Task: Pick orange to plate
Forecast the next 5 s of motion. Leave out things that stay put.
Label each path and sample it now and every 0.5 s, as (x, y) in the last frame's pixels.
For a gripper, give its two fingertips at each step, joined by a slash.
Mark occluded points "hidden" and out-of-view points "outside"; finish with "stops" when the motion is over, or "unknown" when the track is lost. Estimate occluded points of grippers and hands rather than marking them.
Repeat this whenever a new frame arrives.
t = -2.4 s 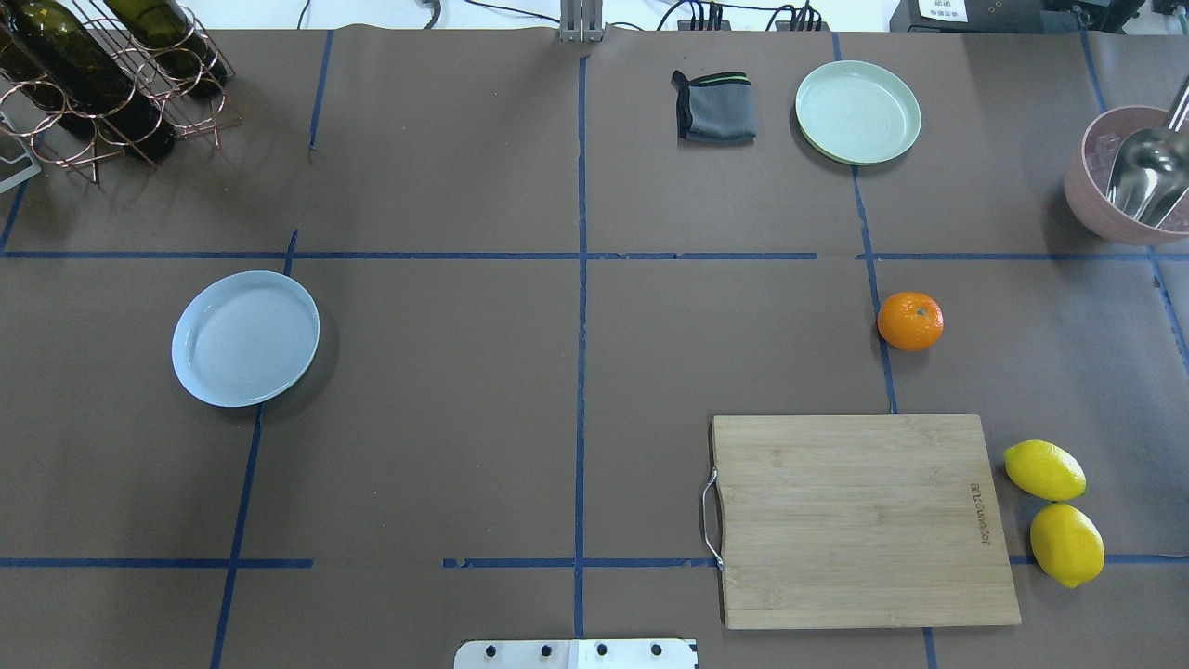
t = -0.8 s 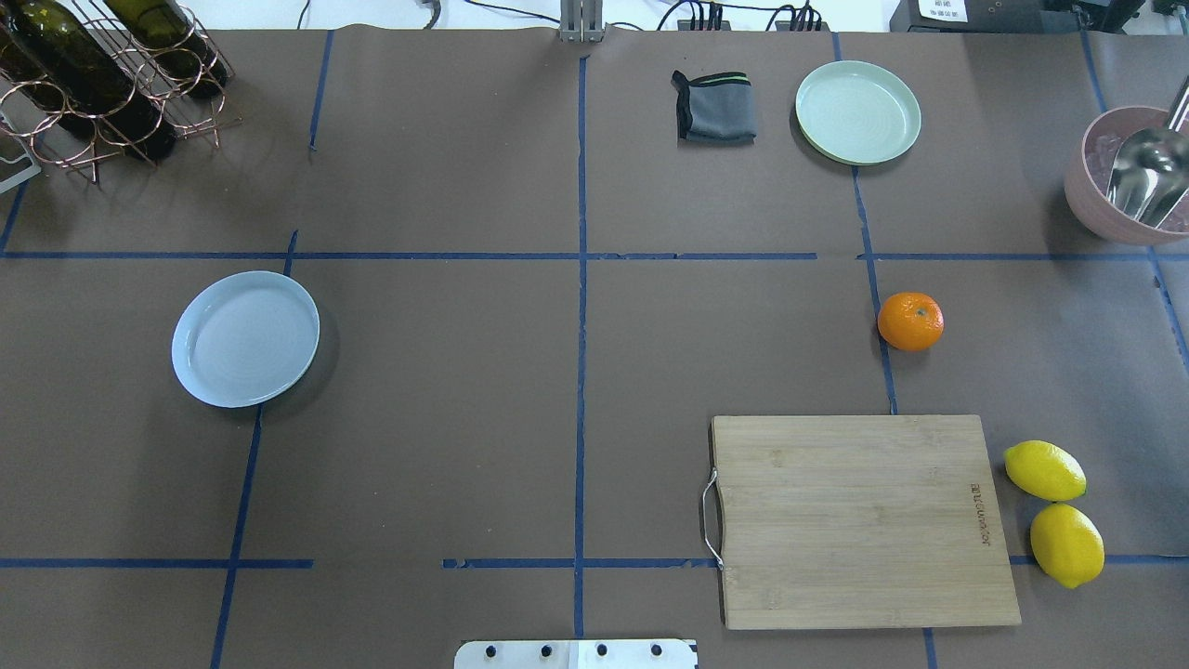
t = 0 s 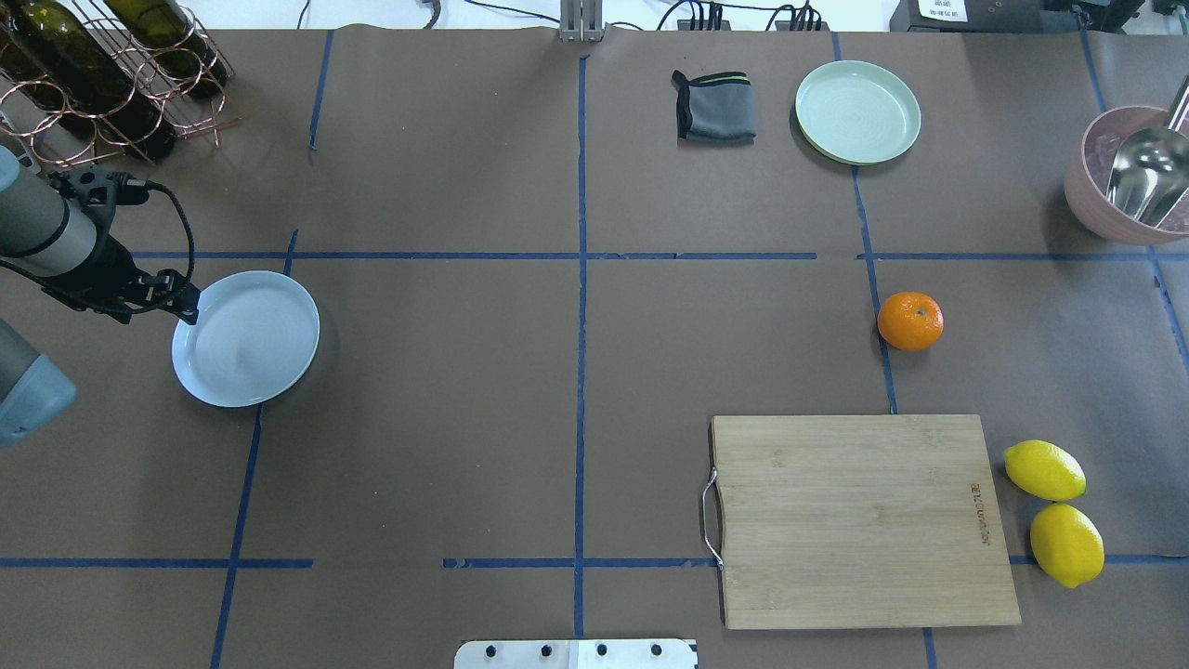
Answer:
light blue plate: (245, 338) (289, 324) (333, 310) (378, 295) (541, 328) (584, 347) (583, 353) stops
robot's left gripper: (131, 320)/(195, 322) (158, 331)/(211, 333) (197, 335)/(204, 336) (291, 307)/(293, 307) (489, 341)/(491, 340) (519, 367)/(521, 366) (514, 369)/(517, 368) (487, 361)/(527, 349) stops
robot's right gripper: outside outside outside outside outside outside outside (1083, 265)/(1141, 247) (946, 283)/(1007, 280) (880, 294)/(943, 294) (886, 303)/(950, 303)

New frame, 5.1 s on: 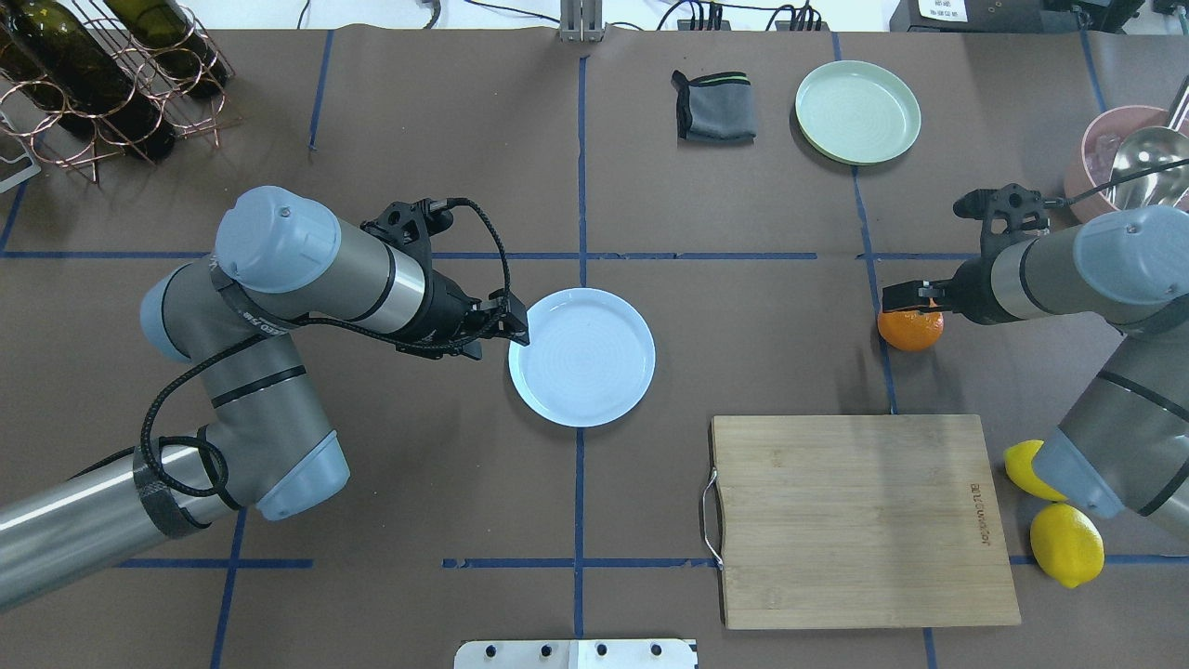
orange: (910, 322) (910, 322) (910, 321) (895, 311) (755, 298) (609, 331) (589, 343) (587, 354) stops
robot's left gripper: (482, 353)/(526, 339) (482, 351)/(526, 337) (482, 351)/(525, 336) (483, 348)/(528, 333) (471, 322)/(516, 306) (452, 288)/(502, 267) (449, 283)/(500, 262) (449, 283)/(500, 261) (449, 283)/(500, 261) (438, 276)/(490, 254) (314, 274)/(363, 267)
robot's right gripper: (887, 305)/(950, 305) (879, 318)/(943, 316) (876, 330)/(938, 327) (868, 322)/(920, 320) (721, 307)/(775, 312) (569, 338)/(626, 348) (556, 351)/(611, 360) (559, 361)/(613, 369) (553, 362)/(619, 370) (598, 365)/(668, 376) (814, 292)/(885, 300)

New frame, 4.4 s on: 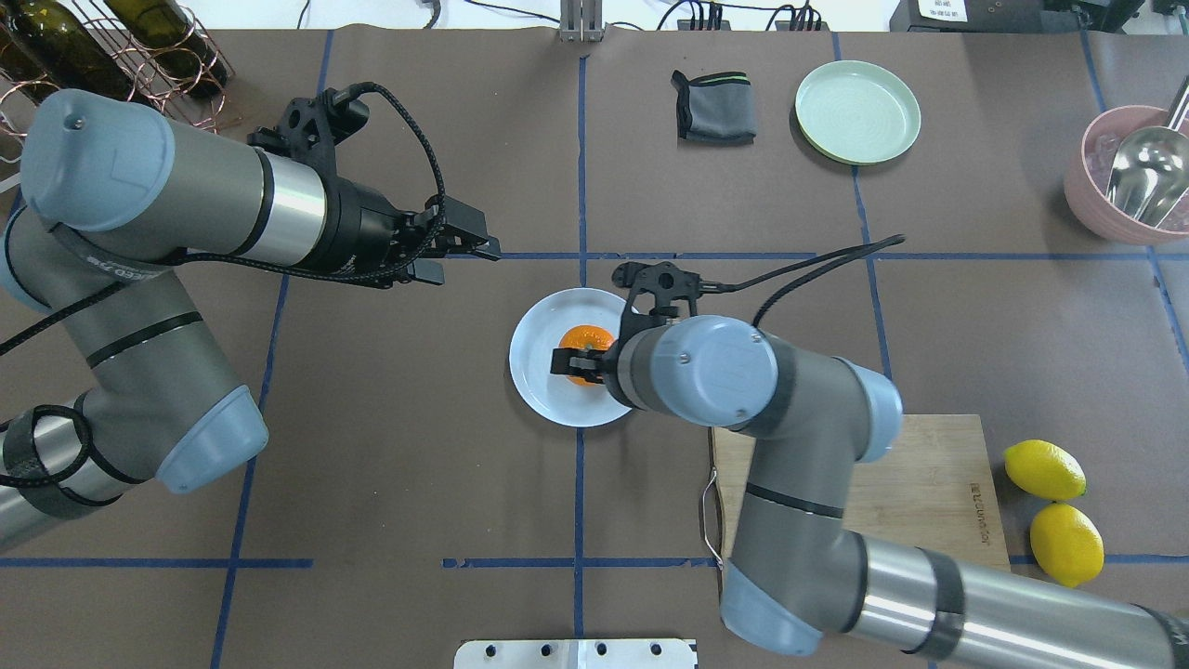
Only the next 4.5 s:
robot's left gripper: (444, 276)/(495, 253) (360, 281)/(410, 270) (103, 239)/(151, 255) outside outside outside outside outside outside outside
robot's right gripper: (575, 365)/(645, 374) (751, 315)/(822, 326) (1050, 245)/(1117, 237) outside outside outside outside outside outside outside

